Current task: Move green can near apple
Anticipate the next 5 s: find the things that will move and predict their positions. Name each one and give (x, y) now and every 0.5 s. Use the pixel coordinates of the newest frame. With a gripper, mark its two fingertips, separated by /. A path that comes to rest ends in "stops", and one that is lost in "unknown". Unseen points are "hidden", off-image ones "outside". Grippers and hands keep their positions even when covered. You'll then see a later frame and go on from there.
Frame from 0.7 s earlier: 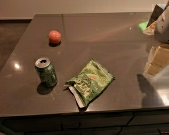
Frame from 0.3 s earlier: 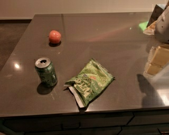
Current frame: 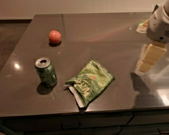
green soda can: (46, 72) (46, 72) (46, 72) (46, 72) (46, 72) (46, 72) (46, 72) (46, 73) (47, 70) (51, 61) (60, 44)
robot gripper: (139, 73)/(138, 30) (117, 72)/(114, 30) (93, 76)/(90, 33) (73, 80)/(69, 38) (59, 83)/(55, 42) (55, 85)/(50, 45) (50, 87)/(45, 48) (46, 82)/(43, 59) (46, 75)/(44, 59) (50, 64)/(49, 50) (58, 46)/(59, 34)

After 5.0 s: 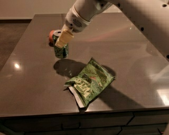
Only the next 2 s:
green soda can: (60, 44) (65, 38) (67, 36) (67, 35) (64, 36)
robot gripper: (58, 46)/(59, 34) (62, 40)/(64, 29) (64, 37)/(66, 27) (64, 37)/(66, 27) (62, 38)/(63, 28)

